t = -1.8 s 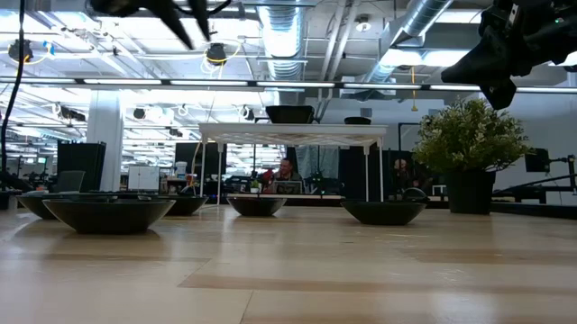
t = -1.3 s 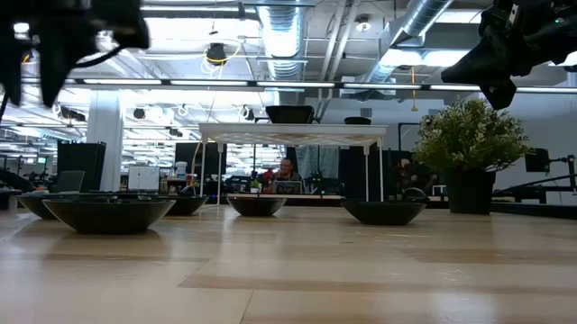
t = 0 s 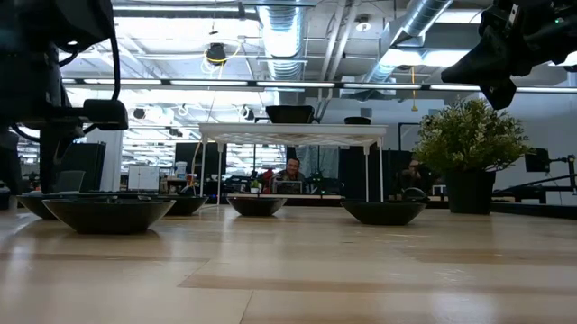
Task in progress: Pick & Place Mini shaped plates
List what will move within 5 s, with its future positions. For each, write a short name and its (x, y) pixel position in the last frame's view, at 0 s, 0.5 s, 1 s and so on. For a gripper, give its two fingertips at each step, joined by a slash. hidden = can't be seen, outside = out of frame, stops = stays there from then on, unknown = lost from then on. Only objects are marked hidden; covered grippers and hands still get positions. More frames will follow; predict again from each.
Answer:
small black plate: (57, 206) (57, 206) (59, 199) (80, 195) (85, 182) (89, 168) (112, 128) (176, 71) (207, 62) (225, 75) (235, 93)
left gripper: (18, 200)/(47, 197) (13, 212)/(42, 206) (12, 217)/(38, 208) (46, 211)/(51, 206) (51, 193)/(56, 188) (56, 175)/(60, 170) (82, 135)/(88, 131) (150, 78)/(154, 74) (187, 69)/(191, 65) (210, 79)/(214, 76) (221, 97)/(224, 95)

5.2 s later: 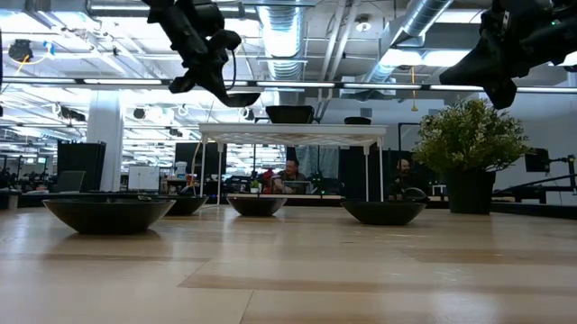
small black plate: (240, 100) (241, 111) (242, 117) (241, 118) (240, 120) stops
left gripper: (225, 104)/(228, 102) (227, 115)/(230, 113) (227, 120)/(230, 118) (226, 121)/(230, 119) (224, 122)/(229, 119) (223, 122)/(227, 120) (221, 120)/(228, 116) (219, 117)/(229, 112) (204, 83)/(217, 73) (162, 82)/(181, 70) (149, 121)/(173, 109)

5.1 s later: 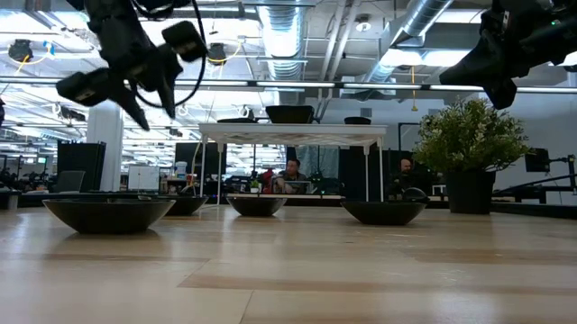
small black plate: (175, 205) (175, 205) (175, 205) (172, 204) (171, 204) (171, 204) (174, 204) (177, 204) (179, 204) (178, 179) (186, 93)
left gripper: (148, 131)/(173, 119) (144, 176)/(170, 169) (137, 195)/(163, 192) (130, 191)/(156, 185) (139, 195)/(163, 188) (136, 202)/(162, 196) (139, 203)/(159, 198) (146, 202)/(157, 199) (151, 201)/(155, 199) (150, 177)/(155, 175) (152, 96)/(157, 92)

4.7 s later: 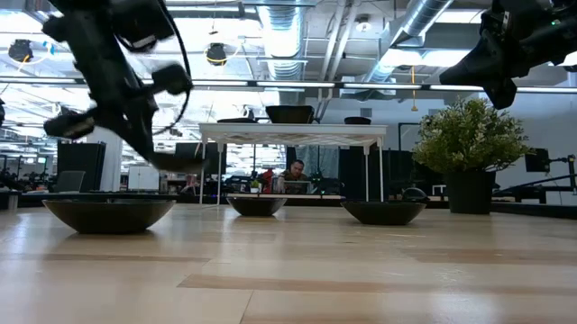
small black plate: (178, 163) (198, 62) (234, 44) (239, 84) (242, 102) (241, 111) (239, 116) stops
left gripper: (150, 161)/(154, 158) (165, 69)/(169, 64) (215, 52)/(217, 48) (220, 86)/(222, 83) (223, 103)/(226, 100) (222, 111)/(225, 108) (220, 116)/(223, 113) (218, 117)/(222, 114) (218, 115)/(223, 113) (215, 108)/(222, 103) (212, 90)/(222, 84)

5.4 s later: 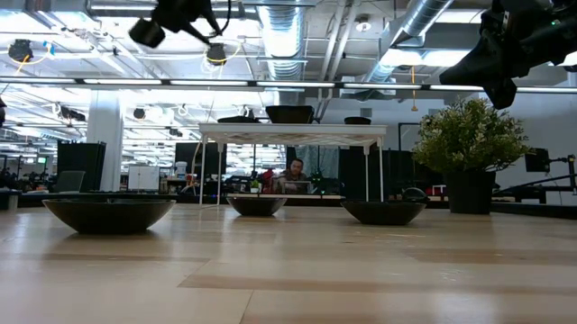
small black plate: (109, 216) (109, 216) (109, 216) (109, 216) (109, 216) (109, 216) (110, 216) (111, 216) (116, 216) (139, 179) (175, 119)
left gripper: (210, 45)/(222, 36) (141, 61)/(160, 50) (105, 96)/(131, 87) (127, 134)/(156, 123) (102, 129)/(140, 115) (59, 149)/(99, 142) (50, 188)/(95, 183) (49, 215)/(88, 208) (61, 218)/(78, 211) (90, 176)/(98, 171) (135, 121)/(143, 114)

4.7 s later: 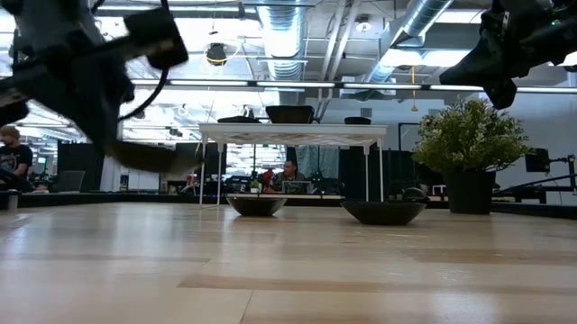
small black plate: (151, 158) (186, 111) (221, 80) (242, 53) (232, 59) (235, 81) (241, 101) (241, 103) (242, 106) (242, 111) (242, 115)
left gripper: (103, 155)/(111, 149) (150, 116)/(157, 109) (192, 91)/(198, 86) (220, 65)/(224, 61) (216, 69)/(219, 65) (220, 86)/(223, 83) (226, 105)/(230, 102) (226, 107)/(229, 104) (226, 110)/(230, 107) (227, 114)/(231, 112) (226, 119)/(230, 116)

